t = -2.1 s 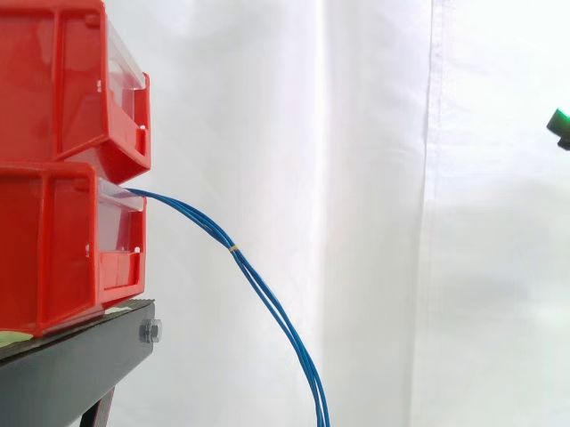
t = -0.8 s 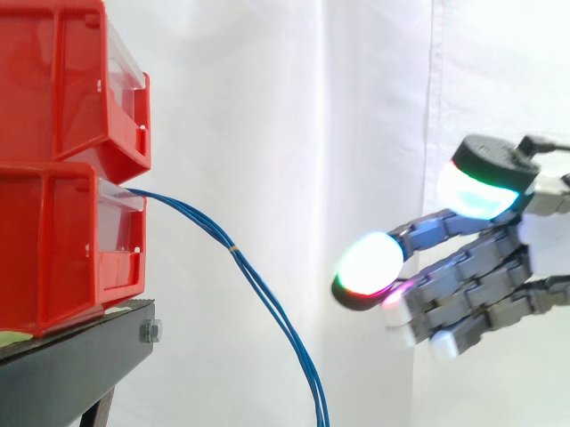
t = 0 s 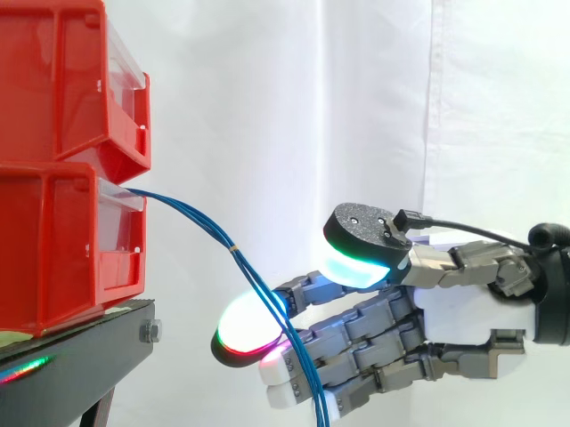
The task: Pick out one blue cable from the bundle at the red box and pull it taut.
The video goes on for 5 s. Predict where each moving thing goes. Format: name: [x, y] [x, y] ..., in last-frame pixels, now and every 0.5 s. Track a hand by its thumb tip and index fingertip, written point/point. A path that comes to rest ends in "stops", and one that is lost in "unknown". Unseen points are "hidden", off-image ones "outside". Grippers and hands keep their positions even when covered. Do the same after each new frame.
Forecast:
blue cable: [256, 278] [256, 278] [256, 278] [256, 278] [256, 278] [256, 278] [258, 277] [263, 275] [266, 274] [271, 270] [278, 267]
blue cable: [257, 276] [257, 276] [257, 276] [257, 276] [257, 276] [258, 276] [260, 275] [264, 273] [267, 272] [272, 269] [278, 267]
blue cable: [253, 281] [253, 281] [253, 281] [253, 281] [253, 281] [253, 281] [256, 279] [260, 277] [264, 275] [269, 273] [275, 270]
five-fingered robot hand: [331, 259]/[235, 330] [312, 282]/[203, 361] [319, 303]/[198, 391] [314, 267]/[196, 359] [304, 248]/[199, 342] [295, 238]/[204, 324] [288, 231]/[207, 310] [288, 228]/[214, 308] [287, 223]/[218, 302] [284, 217]/[215, 289] [282, 218]/[219, 280]

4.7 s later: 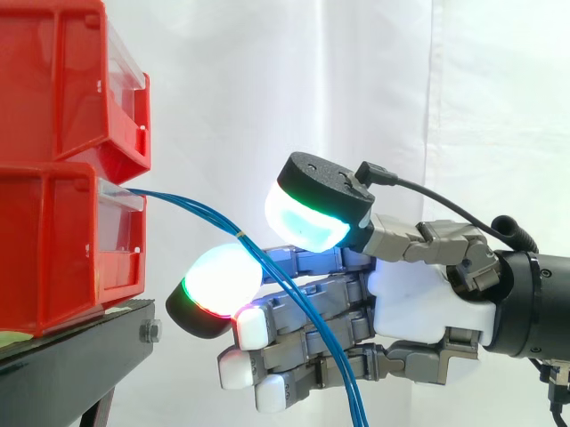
blue cable: [274, 269] [280, 266] [285, 264] [289, 263] [299, 257] [304, 252] [300, 252] [297, 256] [294, 260] stops
blue cable: [275, 268] [279, 266] [283, 265] [286, 264] [296, 258] [300, 253] [297, 252] [294, 256] [291, 261] stops
blue cable: [272, 271] [277, 269] [282, 266] [284, 266] [293, 257] [298, 253] [295, 253] [292, 257] [289, 261] stops
five-fingered robot hand: [282, 214]/[214, 282] [281, 221]/[223, 279] [280, 227]/[232, 276] [280, 230]/[239, 272] [287, 223]/[245, 263] [283, 196]/[245, 256] [278, 203]/[244, 254] [289, 218]/[248, 266] [303, 233]/[254, 281] [297, 233]/[252, 281] [286, 228]/[248, 277]

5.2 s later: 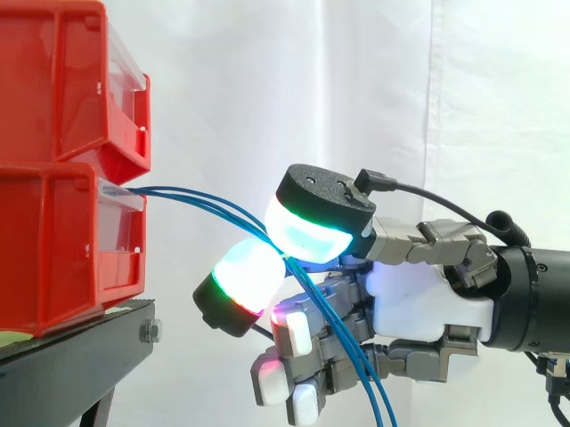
blue cable: [294, 263] [290, 267] [296, 268] [297, 267] [299, 266] [300, 264] [299, 261] [299, 259] [301, 257] stops
blue cable: [289, 264] [284, 267] [289, 270] [291, 268] [293, 267] [294, 265] [295, 262] [296, 261] stops
five-fingered robot hand: [281, 227]/[247, 275] [298, 258]/[254, 291] [297, 216]/[258, 293] [296, 224]/[259, 289] [295, 231]/[260, 286] [293, 233]/[260, 282] [288, 228]/[260, 277] [286, 223]/[259, 274] [283, 201]/[255, 270] [283, 203]/[256, 268] [285, 220]/[260, 268]

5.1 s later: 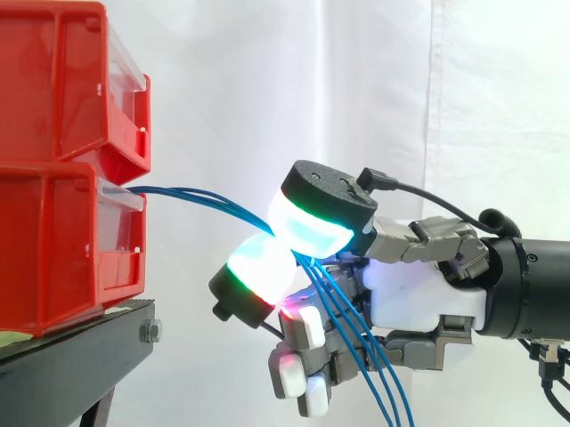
blue cable: [304, 255] [305, 251] [297, 253] [300, 255] [302, 256] [304, 255] [306, 254] [308, 253] [311, 252] [315, 246] [317, 242]
blue cable: [297, 257] [299, 252] [296, 254] [297, 256] [297, 259] [304, 259] [313, 259] [317, 260] [317, 259] [302, 254] [288, 250]
blue cable: [294, 259] [295, 253] [294, 255] [295, 258] [293, 257] [285, 253] [278, 250] [275, 251] [274, 251] [276, 246] [276, 245]
five-fingered robot hand: [285, 223]/[261, 268] [300, 222]/[254, 259] [284, 197]/[249, 266] [283, 217]/[254, 267] [293, 230]/[257, 266] [297, 222]/[257, 265] [294, 212]/[255, 263] [288, 214]/[256, 261] [284, 217]/[256, 258] [292, 223]/[255, 251] [305, 230]/[257, 247]

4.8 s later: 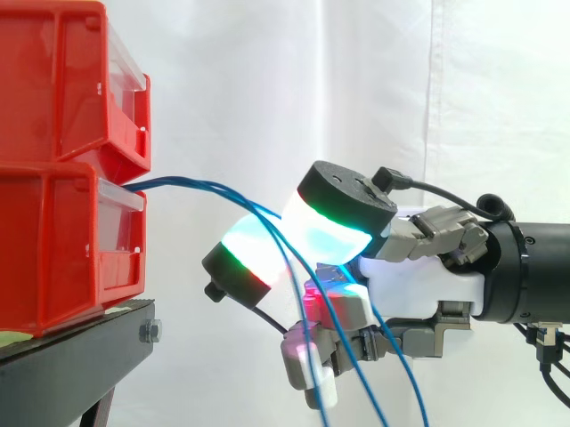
blue cable: [293, 250] [280, 249] [273, 249] [275, 246] [268, 250] [262, 254] stops
blue cable: [277, 244] [273, 246] [262, 253] [265, 253] [256, 257] [247, 261] [242, 263] stops
five-fingered robot hand: [297, 226]/[255, 247] [316, 235]/[261, 246] [281, 167]/[256, 246] [270, 184]/[255, 241] [269, 192]/[255, 247] [268, 199]/[255, 252] [269, 198]/[256, 250] [282, 205]/[258, 246] [278, 186]/[258, 246] [271, 178]/[257, 245] [271, 195]/[257, 246]

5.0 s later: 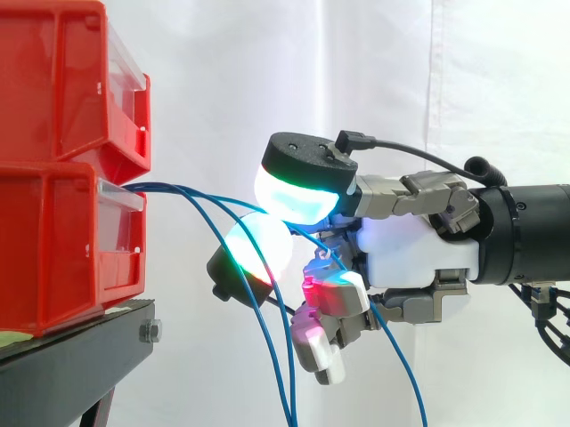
blue cable: [319, 243] [318, 242] [322, 238] [337, 235] [352, 232] [367, 228] [367, 222] [358, 219] stops
blue cable: [260, 254] [261, 254] [265, 251] [271, 249] [276, 246] [280, 245] [274, 247] stops
five-fingered robot hand: [271, 195]/[257, 246] [275, 192]/[259, 245] [281, 190]/[264, 240] [308, 194]/[288, 243] [334, 198]/[313, 247] [356, 199]/[331, 246] [354, 186]/[320, 237] [335, 179]/[310, 235] [326, 178]/[312, 235] [330, 175]/[314, 237] [332, 172]/[314, 237]

